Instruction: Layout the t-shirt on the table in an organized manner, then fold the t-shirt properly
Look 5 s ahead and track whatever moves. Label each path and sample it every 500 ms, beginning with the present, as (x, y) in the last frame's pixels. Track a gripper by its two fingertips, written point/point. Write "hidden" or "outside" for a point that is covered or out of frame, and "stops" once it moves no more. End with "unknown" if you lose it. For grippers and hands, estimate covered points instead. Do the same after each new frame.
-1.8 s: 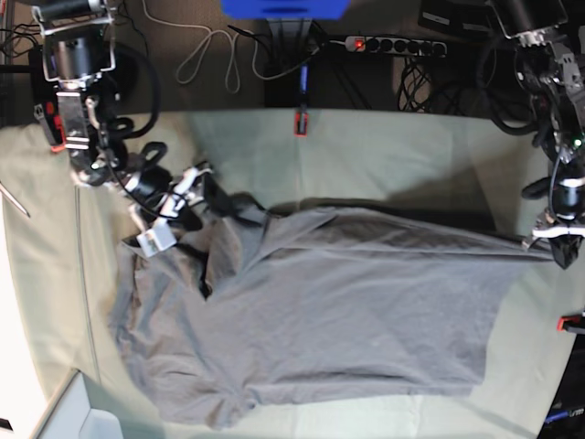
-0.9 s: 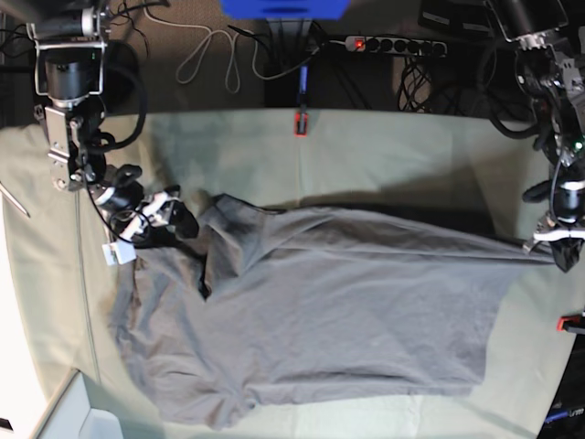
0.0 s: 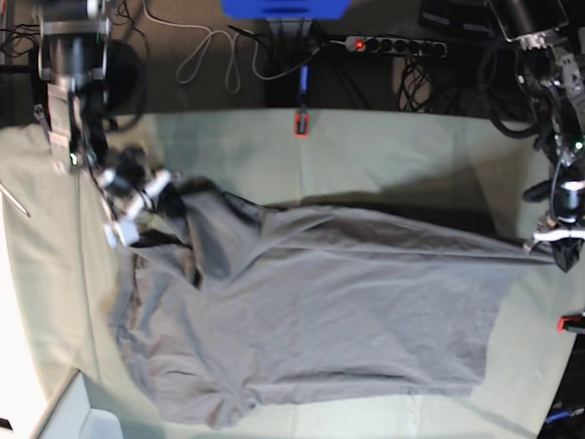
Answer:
grey t-shirt: (304, 306) (306, 293) (308, 275) (308, 256) (308, 247) (308, 244) (307, 264) (304, 284) stops
robot's left gripper: (566, 265)/(565, 265) (560, 248)/(559, 248) (566, 195)/(565, 196) (576, 177)/(575, 178) (573, 175)/(572, 175) (565, 158)/(564, 158) (566, 194)/(565, 194) (559, 232)/(559, 233) (544, 271)/(542, 272) (555, 265)/(529, 285) (544, 220)/(519, 239)
robot's right gripper: (182, 214)/(181, 215) (148, 196)/(147, 196) (93, 171)/(91, 171) (98, 109)/(97, 109) (85, 88)/(84, 88) (117, 97)/(116, 97) (119, 161)/(117, 160) (138, 266)/(136, 266) (161, 300)/(159, 300) (131, 277)/(110, 278) (146, 224)/(121, 226)

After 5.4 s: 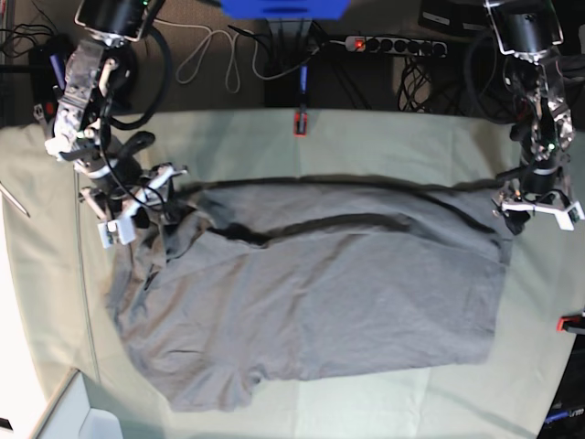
grey t-shirt: (304, 285) (304, 285) (303, 286) (302, 288) (302, 288) (302, 288) (303, 281) (305, 268) (305, 271) (305, 259) (303, 229)
robot's left gripper: (540, 209)/(515, 228) (540, 208)/(515, 227) (542, 208)/(517, 227) (538, 198)/(513, 217) (525, 200)/(500, 219) (513, 204)/(511, 205) (532, 189)/(531, 190) (545, 182)/(544, 183) (564, 204)/(563, 205) (549, 156)/(549, 156) (548, 135)/(548, 135)
robot's right gripper: (176, 217)/(151, 222) (175, 218)/(168, 219) (117, 248)/(114, 248) (137, 254)/(127, 256) (107, 236)/(88, 238) (132, 223)/(107, 224) (105, 211)/(104, 211) (94, 203)/(92, 203) (75, 230)/(73, 230) (72, 174)/(71, 174) (92, 126)/(91, 126)

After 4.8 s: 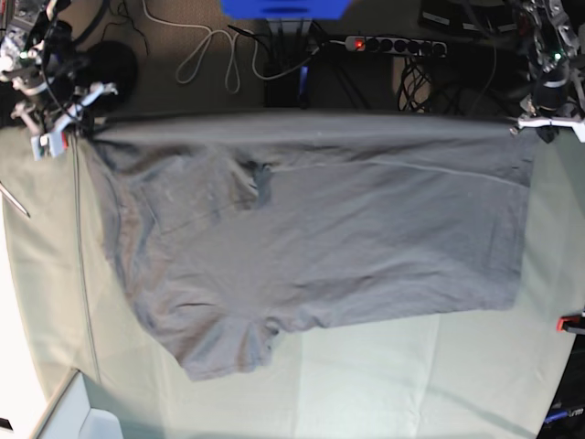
grey t-shirt: (303, 230) (303, 227) (303, 226) (303, 226) (303, 226) (304, 226) (304, 226) (305, 224) (305, 215) stops
robot's left gripper: (549, 136)/(549, 136) (540, 123)/(532, 131) (573, 176)/(549, 198) (581, 222)/(555, 251) (568, 223)/(539, 261) (533, 235)/(501, 267) (518, 251)/(492, 263) (495, 257)/(494, 257) (514, 232)/(513, 233) stops
robot's right gripper: (90, 134)/(88, 134) (95, 119)/(86, 120) (56, 197)/(33, 197) (124, 298)/(103, 299) (153, 279)/(135, 279) (153, 273)/(150, 273) (154, 270)/(151, 270) (151, 253)/(150, 253) (125, 228)/(123, 228) (151, 274)/(128, 279) (161, 265)/(143, 268)

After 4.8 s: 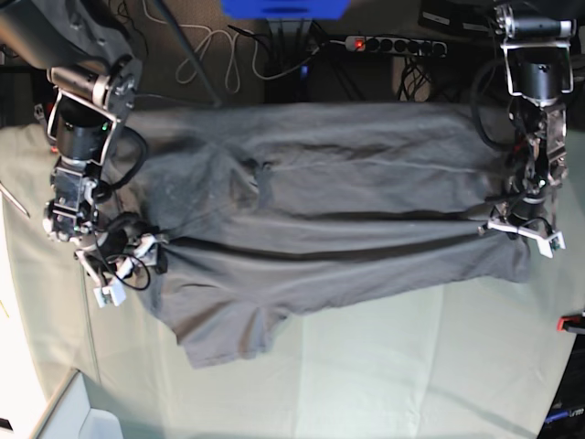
grey t-shirt: (305, 215) (309, 206) (309, 199) (309, 199) (309, 199) (309, 199) (309, 198) (309, 198) (309, 200) (307, 215) (306, 211)
robot's left gripper: (513, 233)/(512, 233) (513, 233)/(512, 234) (513, 231)/(512, 231) (528, 222)/(503, 234) (538, 264)/(516, 282) (519, 264)/(494, 275) (510, 265)/(508, 266) (510, 266)/(508, 267) (510, 266)/(508, 267) (506, 316)/(505, 317) (502, 310)/(500, 311)
robot's right gripper: (164, 265)/(135, 269) (137, 252)/(136, 252) (137, 216)/(136, 216) (128, 225)/(101, 231) (144, 251)/(118, 257) (140, 252)/(113, 257) (145, 290)/(122, 293) (176, 260)/(155, 266) (172, 271)/(170, 271) (152, 336)/(150, 336) (141, 311)/(139, 312)

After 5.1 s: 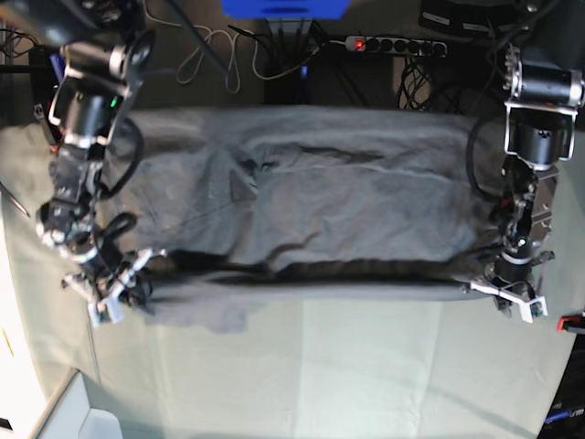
grey t-shirt: (306, 209) (305, 196) (304, 184) (303, 177) (303, 174) stops
robot's left gripper: (502, 304)/(501, 305) (529, 278)/(528, 279) (523, 230)/(522, 231) (532, 218)/(530, 219) (535, 198)/(534, 199) (538, 180)/(520, 192) (536, 176)/(518, 189) (530, 167)/(512, 180) (526, 165)/(502, 183) (515, 172)/(512, 174) (515, 172)/(513, 174)
robot's right gripper: (143, 301)/(141, 302) (135, 247)/(133, 248) (133, 217)/(131, 217) (133, 198)/(131, 198) (117, 190)/(115, 191) (124, 176)/(119, 177) (121, 186)/(101, 191) (146, 184)/(126, 189) (140, 205)/(120, 210) (108, 197)/(88, 200) (144, 190)/(119, 194)

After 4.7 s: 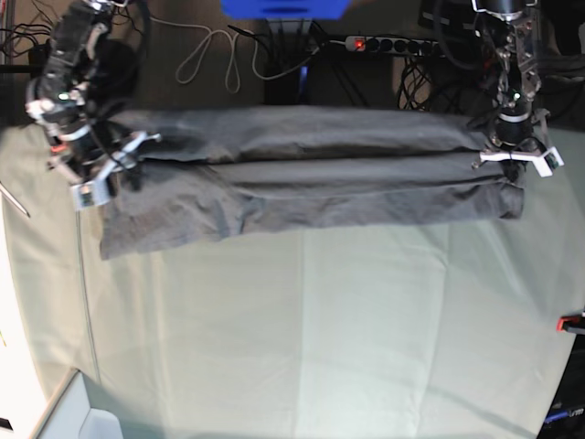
grey t-shirt: (302, 173) (302, 172) (302, 171) (302, 170) (302, 170) (302, 170) (293, 171) (274, 171) (250, 171) (245, 171) (245, 171)
robot's left gripper: (515, 173)/(512, 175) (516, 172)/(513, 174) (515, 172)/(513, 174) (516, 173)/(513, 175) (516, 173)/(513, 175) (516, 172)/(513, 174) (525, 204)/(522, 206) (334, 213)/(330, 213) (266, 194)/(258, 191) (268, 215)/(235, 198) (262, 180)/(231, 166)
robot's right gripper: (138, 187)/(117, 192) (144, 182)/(120, 187) (133, 165)/(131, 165) (139, 146)/(137, 146) (146, 138)/(135, 140) (109, 137)/(83, 138) (106, 138)/(81, 139) (105, 143)/(80, 144) (104, 143)/(79, 144) (95, 171)/(68, 172) (103, 178)/(79, 178)

